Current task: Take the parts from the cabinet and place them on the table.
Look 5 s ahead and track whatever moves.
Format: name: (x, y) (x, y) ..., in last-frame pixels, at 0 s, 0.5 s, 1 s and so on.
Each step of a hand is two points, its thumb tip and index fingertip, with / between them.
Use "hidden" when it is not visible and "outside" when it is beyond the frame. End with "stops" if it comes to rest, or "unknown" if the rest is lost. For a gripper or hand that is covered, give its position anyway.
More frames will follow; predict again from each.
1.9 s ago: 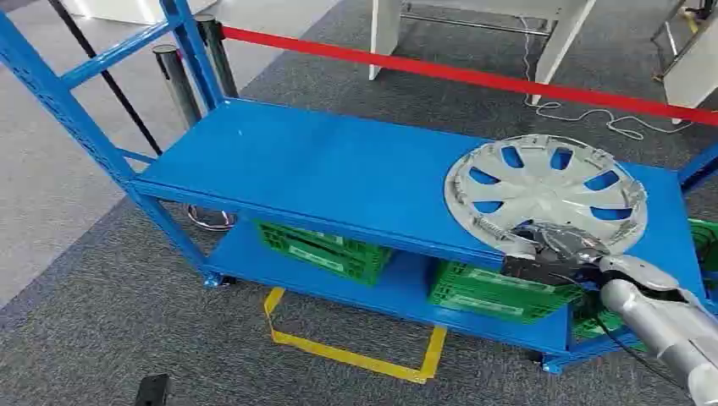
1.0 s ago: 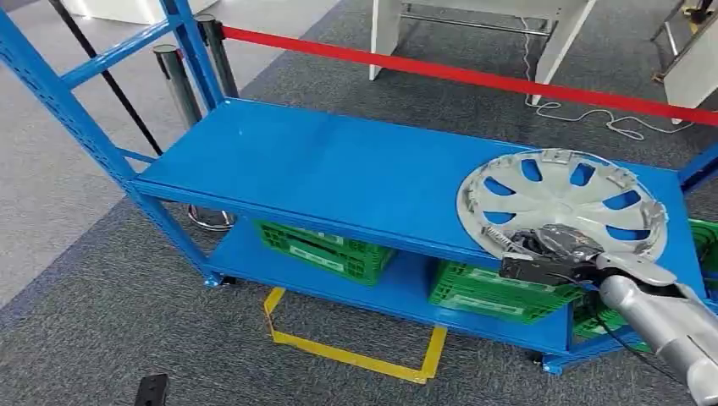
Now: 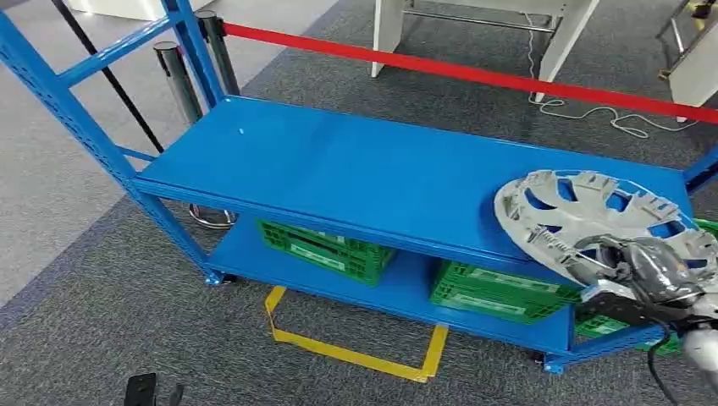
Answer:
grey plastic hubcap: (608, 232) (603, 242) (600, 248) stops
right robot hand: (570, 267)/(574, 246) (598, 257)/(600, 238) (617, 251)/(617, 229) (617, 259)/(632, 205) (609, 282)/(638, 219) (587, 304)/(618, 246) (572, 324)/(598, 272) (592, 341)/(600, 290) (614, 351)/(614, 298) (638, 349)/(637, 298) (638, 349)/(648, 299)

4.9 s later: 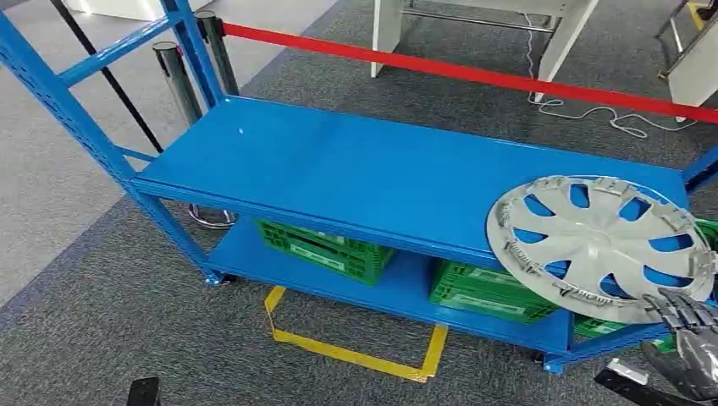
right robot hand: (644, 345)/(643, 296) (614, 362)/(666, 313) (591, 371)/(629, 305) (594, 345)/(619, 275) (626, 293)/(644, 238) (643, 268)/(660, 223) (614, 276)/(633, 229) (589, 282)/(604, 234) (567, 278)/(583, 231) (544, 275)/(567, 230) (527, 286)/(546, 243)

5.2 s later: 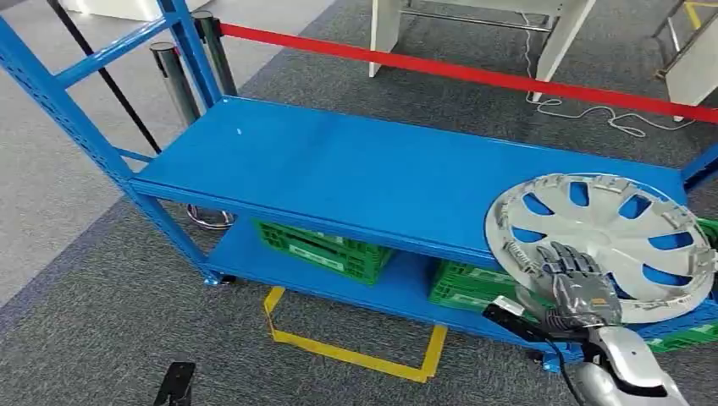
grey plastic hubcap: (600, 247) (604, 242) (607, 240) (607, 236) (587, 238) (587, 233) (592, 232) (591, 233) (567, 231) (552, 239) (542, 253)
right robot hand: (521, 290)/(537, 248) (532, 292)/(533, 248) (533, 290)/(530, 248) (533, 290)/(525, 255) (541, 292)/(527, 262) (550, 287)/(543, 257) (565, 281)/(556, 249) (578, 278)/(563, 244) (583, 275)/(560, 239) (585, 278)/(560, 239) (587, 285)/(562, 244)

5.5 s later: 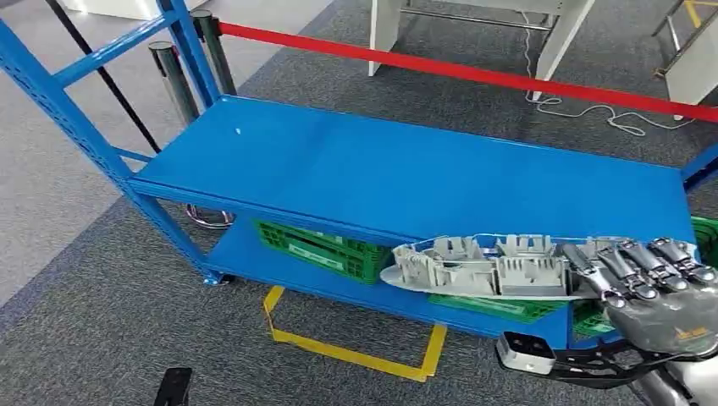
grey plastic hubcap: (532, 268) (550, 313) (566, 322) (570, 325) (568, 324) (561, 331) (558, 329) (553, 337) (555, 344) (560, 351) (575, 364)
right robot hand: (588, 292)/(564, 248) (606, 312)/(586, 253) (632, 328)/(615, 256) (642, 334)/(627, 255) (644, 333)/(630, 255) (633, 339)/(617, 259) (630, 336)/(615, 257) (617, 336)/(597, 257) (611, 338)/(590, 261) (612, 343)/(592, 268) (636, 357)/(621, 283)

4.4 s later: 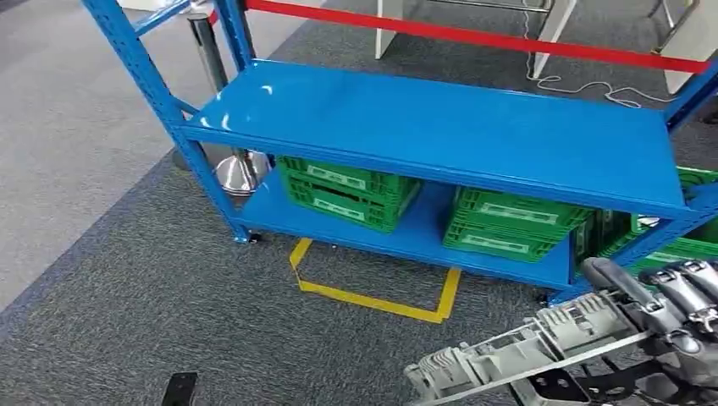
grey plastic hubcap: (558, 349) (572, 362) (586, 375) (595, 400) (595, 404) (590, 404) (573, 397) (554, 385) (522, 363) (490, 342) (469, 329)
right robot hand: (607, 340)/(587, 265) (632, 354)/(615, 280) (656, 369)/(644, 296) (682, 394)/(673, 322) (686, 401)/(678, 330) (685, 403)/(679, 333) (665, 394)/(655, 327) (653, 388)/(641, 323) (609, 358)/(594, 292) (561, 326)/(542, 259) (531, 306)/(506, 244)

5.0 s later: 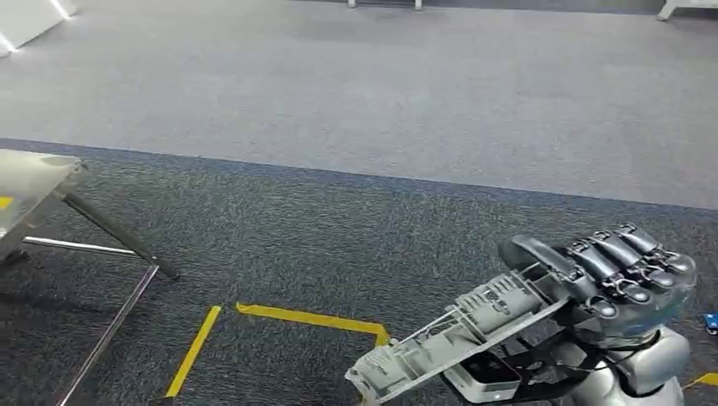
grey plastic hubcap: (469, 329) (464, 331) (460, 333) (457, 334) (456, 333) (447, 330) (440, 324) (437, 325) (435, 325) (431, 316) (431, 313)
right robot hand: (531, 306)/(506, 244) (523, 307)/(497, 246) (515, 308)/(488, 247) (511, 308)/(484, 247) (510, 308)/(484, 247) (503, 306)/(478, 247) (495, 297)/(471, 238) (493, 296)/(469, 236) (489, 295)/(464, 236) stops

